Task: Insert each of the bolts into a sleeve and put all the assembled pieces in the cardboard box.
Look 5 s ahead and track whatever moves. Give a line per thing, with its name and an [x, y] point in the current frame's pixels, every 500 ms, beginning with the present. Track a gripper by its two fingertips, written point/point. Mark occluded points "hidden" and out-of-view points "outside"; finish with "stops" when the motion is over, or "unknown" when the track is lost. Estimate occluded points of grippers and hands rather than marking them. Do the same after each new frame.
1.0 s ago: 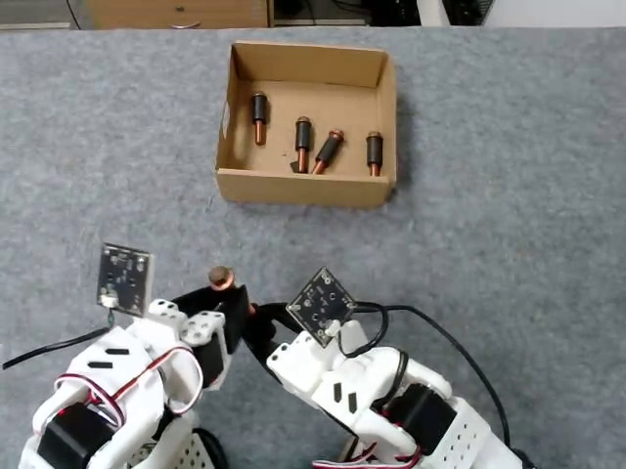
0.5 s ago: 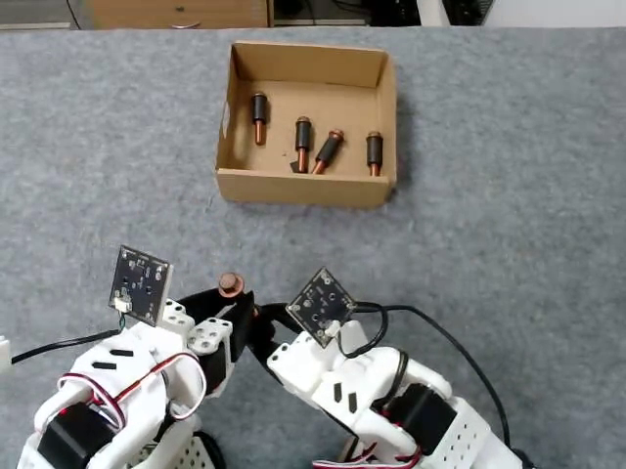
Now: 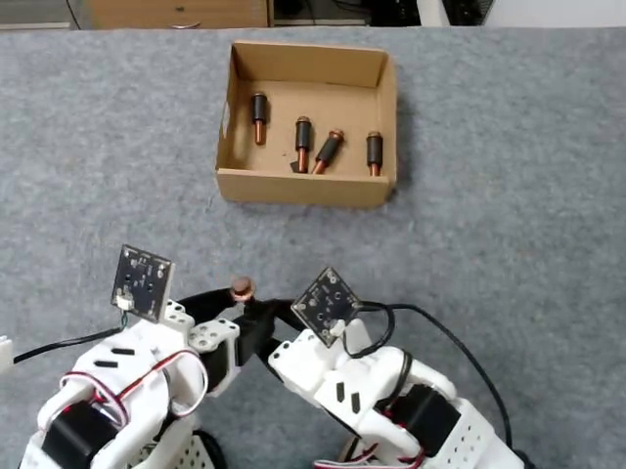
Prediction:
copper bolt: [248, 304] [284, 285] [387, 192] [380, 123] [373, 108] [365, 129] [358, 146] stops
black sleeve: [253, 313] [284, 286] [387, 191] [380, 121] hidden hidden hidden [356, 141] stops
left gripper: [233, 294]/[271, 309] [231, 275]/[286, 300] [189, 259]/[200, 259] [169, 277]/[179, 278] [163, 286]/[172, 287] [167, 288]/[175, 289] [169, 289]/[178, 291] [169, 289]/[178, 291] [169, 289]/[178, 291] [170, 289]/[179, 291] [174, 294]/[183, 296]
right gripper: [246, 321]/[263, 306] [273, 289]/[296, 271] [373, 183]/[405, 182] [366, 119]/[394, 118] [360, 105]/[386, 104] [355, 124]/[380, 123] [351, 137]/[376, 135] [363, 112]/[394, 111] [419, 48]/[465, 51] [414, 185]/[467, 191] [360, 275]/[387, 271]

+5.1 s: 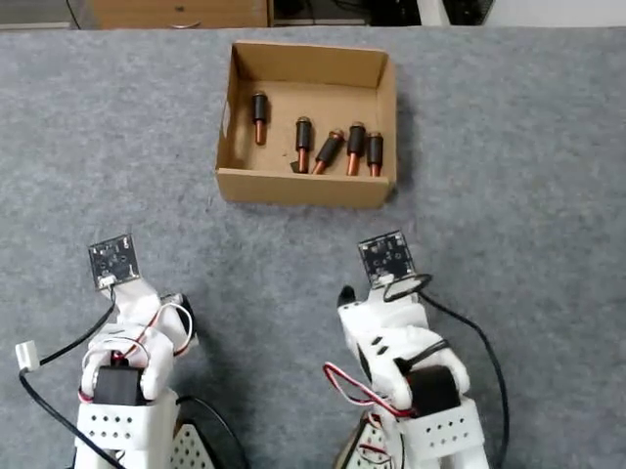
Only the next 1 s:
right gripper: [347, 288]/[368, 281] [336, 303]/[348, 298] [340, 318]/[351, 313]

